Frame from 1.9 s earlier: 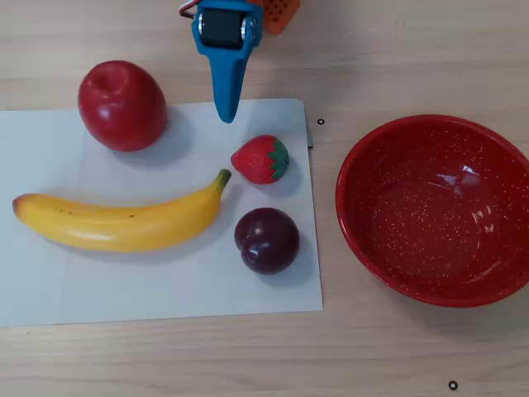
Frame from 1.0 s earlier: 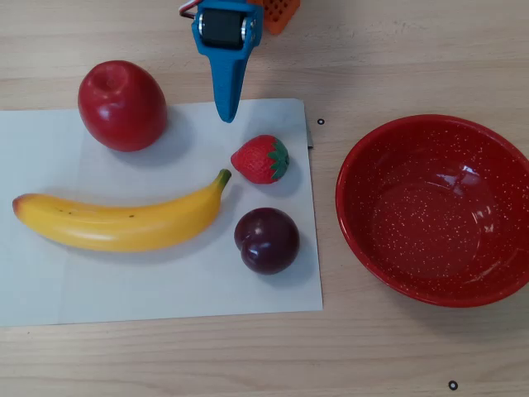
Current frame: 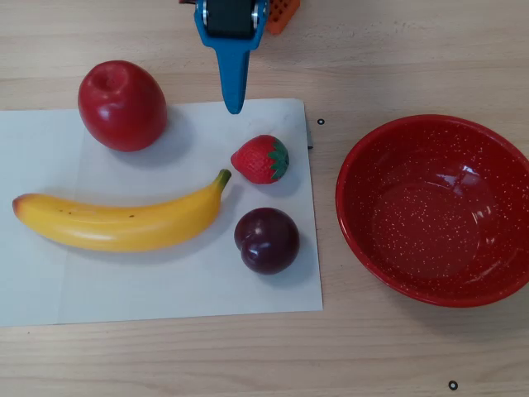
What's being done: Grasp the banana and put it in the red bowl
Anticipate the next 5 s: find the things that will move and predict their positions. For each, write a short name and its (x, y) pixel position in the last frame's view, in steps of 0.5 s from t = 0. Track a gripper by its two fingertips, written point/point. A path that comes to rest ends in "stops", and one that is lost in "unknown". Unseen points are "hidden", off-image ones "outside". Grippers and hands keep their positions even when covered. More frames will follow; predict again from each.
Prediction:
blue robot gripper: (234, 112)/(236, 109) (205, 117)/(208, 113) (173, 120)/(178, 116) (140, 113)/(146, 108) (122, 139)/(129, 134) (117, 194)/(125, 156) (114, 254)/(123, 175) (113, 305)/(124, 192) (121, 309)/(129, 199) (127, 301)/(132, 201) (132, 290)/(133, 201)

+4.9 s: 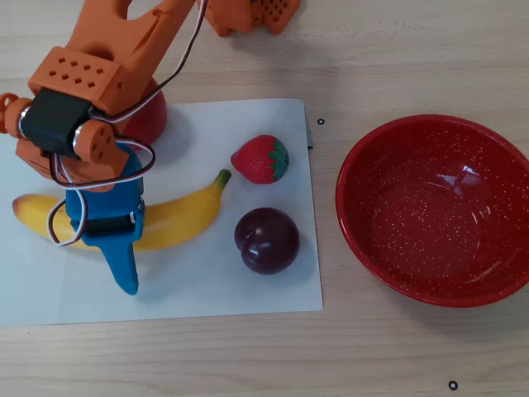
yellow banana: (123, 222) (119, 216) (116, 211) (109, 188) (121, 143) (222, 121) (323, 98) (396, 129) (433, 187) (430, 215) (433, 209)
blue robot gripper: (132, 294)/(134, 202) (129, 277)/(131, 200) (125, 261)/(128, 198) (115, 233)/(118, 179) (123, 191)/(126, 139) (249, 163)/(234, 115) (374, 135)/(342, 91) (458, 156)/(413, 115) (493, 197)/(435, 157) (482, 194)/(428, 159) (412, 143)/(397, 132)

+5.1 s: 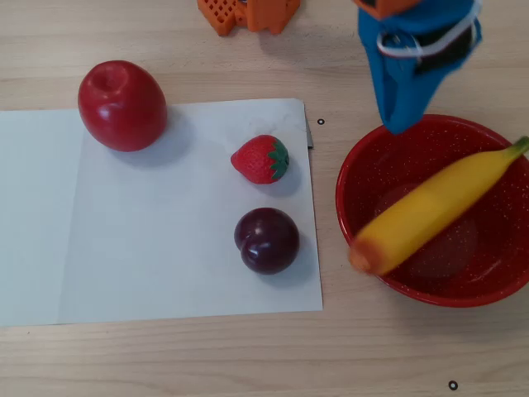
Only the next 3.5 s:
blue robot gripper: (396, 132)/(389, 127) (297, 70)/(295, 65) (247, 36)/(248, 33) (229, 76)/(230, 72) (228, 127)/(230, 122) (236, 135)/(237, 130) (241, 127)/(242, 122) (239, 122)/(240, 118)

